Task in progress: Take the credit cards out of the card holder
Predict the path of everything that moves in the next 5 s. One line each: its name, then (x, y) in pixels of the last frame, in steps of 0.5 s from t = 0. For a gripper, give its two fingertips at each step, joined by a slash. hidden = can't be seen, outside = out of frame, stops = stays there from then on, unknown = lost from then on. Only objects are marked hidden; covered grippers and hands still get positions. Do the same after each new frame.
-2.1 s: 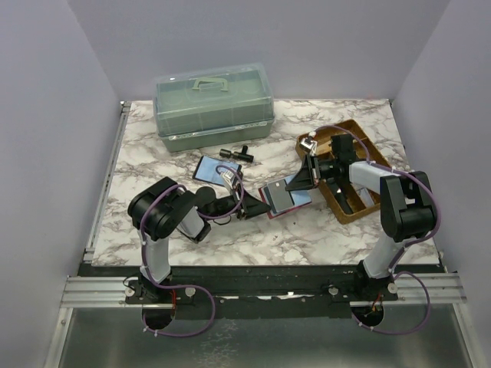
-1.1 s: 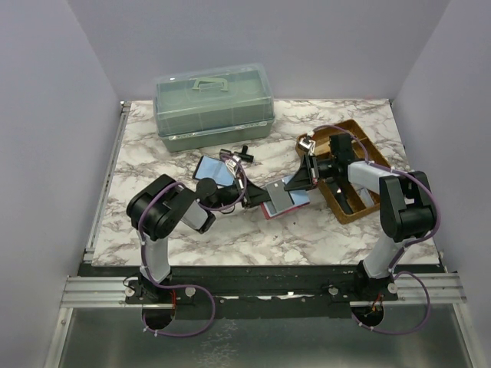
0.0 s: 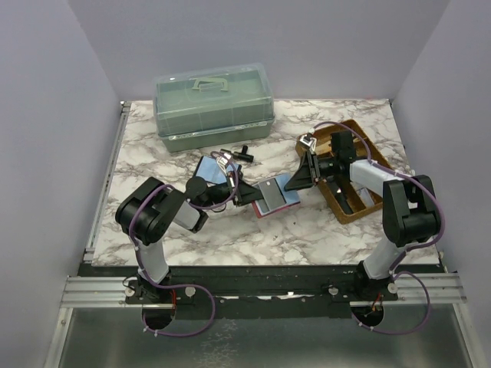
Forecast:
red card holder: (275, 195) (276, 195) (277, 195) (278, 194) (278, 194) (275, 192) (269, 202) (268, 204) stops
black credit card: (272, 194) (273, 194) (273, 194) (274, 193) (275, 192) (282, 186) (291, 180) (310, 173) (336, 167) (340, 176) (337, 183)
black credit card: hidden hidden hidden hidden hidden (269, 192) (265, 202) (263, 204) stops
left gripper: (262, 193)/(262, 196) (264, 194)/(264, 197) (265, 194)/(265, 197) (265, 195)/(265, 198) (264, 194)/(264, 197) (259, 192)/(259, 195) (255, 202)/(255, 205) stops
right gripper: (284, 187)/(285, 190) (282, 187)/(285, 191) (281, 187)/(283, 191) (280, 188)/(282, 191) (281, 187)/(282, 190) (289, 182)/(290, 185) (298, 176)/(299, 178) (318, 170)/(319, 172) (344, 164)/(345, 166) (346, 171)/(347, 174) (319, 185)/(331, 187)

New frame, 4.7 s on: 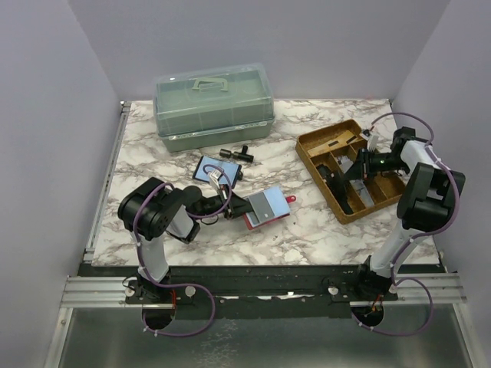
black credit card: (260, 207) (262, 204) (263, 200) (263, 199) (262, 200) (261, 200) (265, 199) (265, 203) stops
left gripper: (252, 206)/(252, 209) (254, 203)/(254, 207) (256, 198)/(256, 201) (257, 197)/(256, 200) (257, 199)/(256, 202) (257, 199)/(256, 203) (259, 202)/(258, 205) (256, 206)/(255, 209) (254, 207)/(252, 210) (249, 197)/(243, 204) (245, 187)/(234, 199)
right gripper: (343, 176)/(344, 179) (304, 191)/(322, 192) (271, 202)/(291, 201) (259, 204)/(275, 202) (260, 204)/(273, 203) (262, 205)/(273, 205) (270, 202)/(277, 202) (268, 203)/(273, 203) (267, 203)/(271, 204) (270, 203)/(273, 205) (272, 202)/(274, 205)

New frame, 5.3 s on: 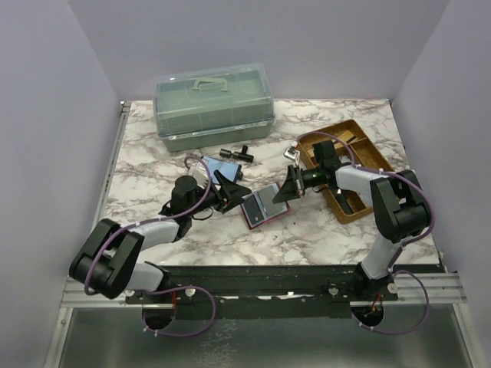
red card holder: (265, 206) (267, 205) (267, 205) (266, 206) (264, 208) (259, 212) (259, 215) (260, 213) (262, 212) stops
black credit card: (270, 201) (272, 200) (272, 200) (272, 200) (269, 202) (265, 207) stops
left gripper: (251, 190)/(244, 201) (266, 193)/(262, 199) (267, 195)/(265, 199) (266, 196)/(265, 199) (263, 200)/(262, 203) (259, 204)/(258, 207) stops

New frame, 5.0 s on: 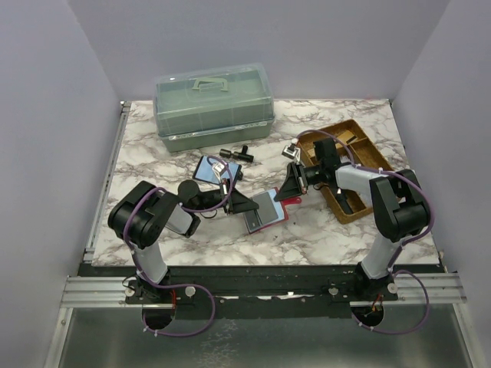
black credit card: (265, 209) (264, 209) (264, 209) (261, 208) (254, 207) (249, 204) (255, 193) (267, 191) (276, 189) (277, 186) (304, 174)
left gripper: (259, 205)/(259, 208) (257, 205)/(256, 208) (257, 205)/(256, 208) (254, 205)/(253, 207) (246, 204)/(246, 206) (241, 201)/(241, 203) (249, 190)/(249, 193) (261, 188)/(261, 190) (269, 185)/(268, 188) (271, 181)/(268, 186) (245, 176)/(234, 187)
right gripper: (274, 199)/(276, 202) (275, 198)/(277, 201) (275, 198)/(277, 201) (276, 198)/(277, 201) (276, 199)/(278, 201) (278, 197)/(284, 199) (281, 189)/(301, 190) (281, 187)/(284, 196) (282, 188)/(283, 193) (282, 186)/(283, 189) (309, 173)/(310, 176)

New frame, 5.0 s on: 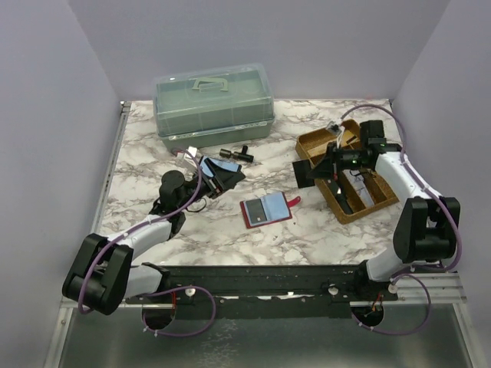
black credit card: (304, 174) (330, 165) (337, 167) (338, 173) (337, 181) (336, 184) stops
left gripper: (245, 176)/(234, 187) (242, 176)/(232, 189) (239, 182)/(229, 195) (236, 187)/(226, 199) (234, 188)/(224, 200) (233, 190)/(223, 203) (237, 190)/(227, 203) (246, 194)/(235, 205) (253, 200)/(240, 209) (252, 195)/(239, 205) (253, 195)/(240, 205)
right gripper: (309, 173)/(310, 176) (335, 166)/(336, 168) (342, 168)/(343, 170) (343, 174)/(344, 176) (341, 180)/(344, 183) (341, 180)/(345, 183) (335, 178)/(344, 180) (301, 189)/(310, 192) (279, 201)/(284, 204) (277, 203)/(281, 205) (276, 203)/(279, 205)

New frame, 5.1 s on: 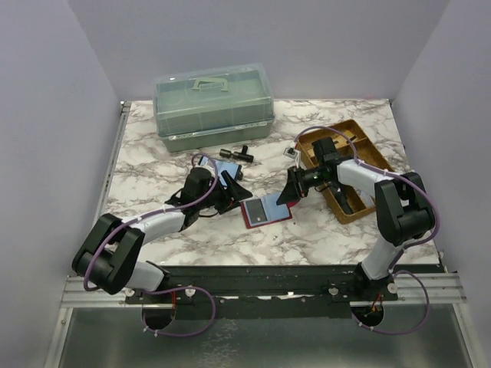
left gripper: (253, 195)/(240, 205) (254, 198)/(243, 207) (255, 203)/(245, 211) (255, 207)/(246, 214) (256, 207)/(249, 213) (257, 207)/(250, 212) (255, 208)/(247, 213) stops
right gripper: (276, 202)/(279, 205) (270, 204)/(273, 207) (266, 207)/(269, 209) (263, 210)/(267, 212) stops

